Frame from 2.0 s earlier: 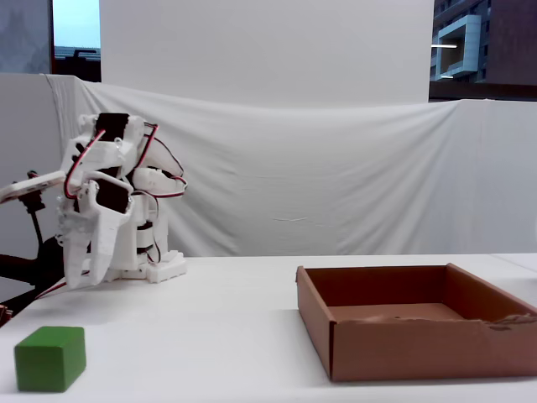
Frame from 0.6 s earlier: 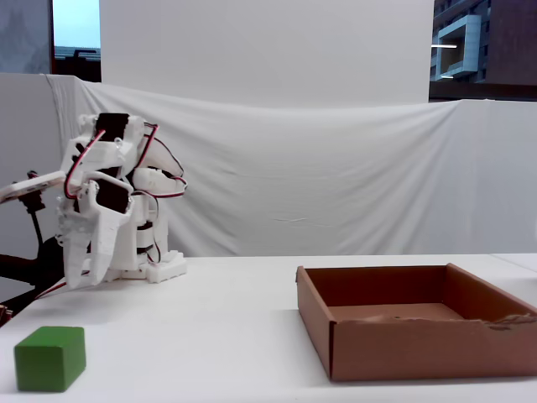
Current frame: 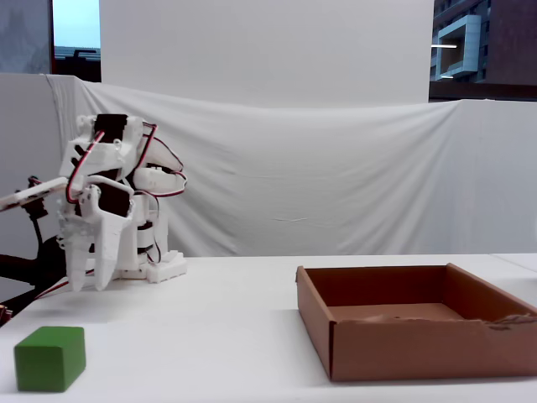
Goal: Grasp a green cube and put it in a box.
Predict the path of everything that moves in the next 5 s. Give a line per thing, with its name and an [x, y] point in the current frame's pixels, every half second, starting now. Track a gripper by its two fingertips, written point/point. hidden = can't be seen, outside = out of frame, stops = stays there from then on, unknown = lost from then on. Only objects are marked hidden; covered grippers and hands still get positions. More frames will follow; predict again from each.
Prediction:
white robot gripper: [77, 290]/[100, 290] [74, 256]/[112, 253] [60, 279]/[103, 277] [48, 298]/[96, 297] [36, 305]/[88, 306] [23, 308]/[78, 309] [16, 312]/[78, 312] [13, 325]/[81, 326] [18, 339]/[91, 340] [22, 351]/[96, 353] [22, 355]/[83, 361]

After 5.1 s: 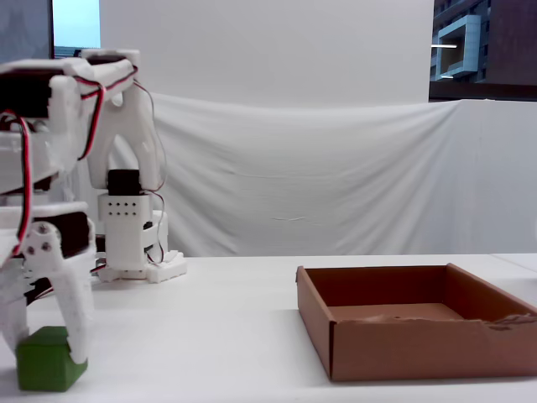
green cube: [52, 359] [51, 354] [91, 297] [190, 240] [266, 224] [302, 233] [327, 244] [342, 263] [342, 290] [343, 302] [343, 302]
white robot gripper: [23, 356]/[80, 362] [24, 350]/[81, 359] [65, 299]/[122, 302] [168, 250]/[216, 242] [246, 233]/[287, 221] [284, 240]/[322, 229] [309, 252]/[346, 240] [324, 270]/[359, 258] [324, 295]/[358, 283] [327, 301]/[359, 290] [313, 262]/[350, 254]

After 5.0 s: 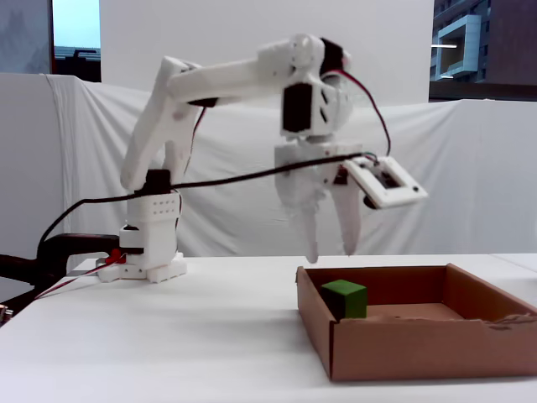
white robot gripper: [313, 262]/[350, 254] [181, 217]/[236, 208] [102, 249]/[148, 251] [81, 281]/[115, 280] [74, 287]/[104, 285] stops

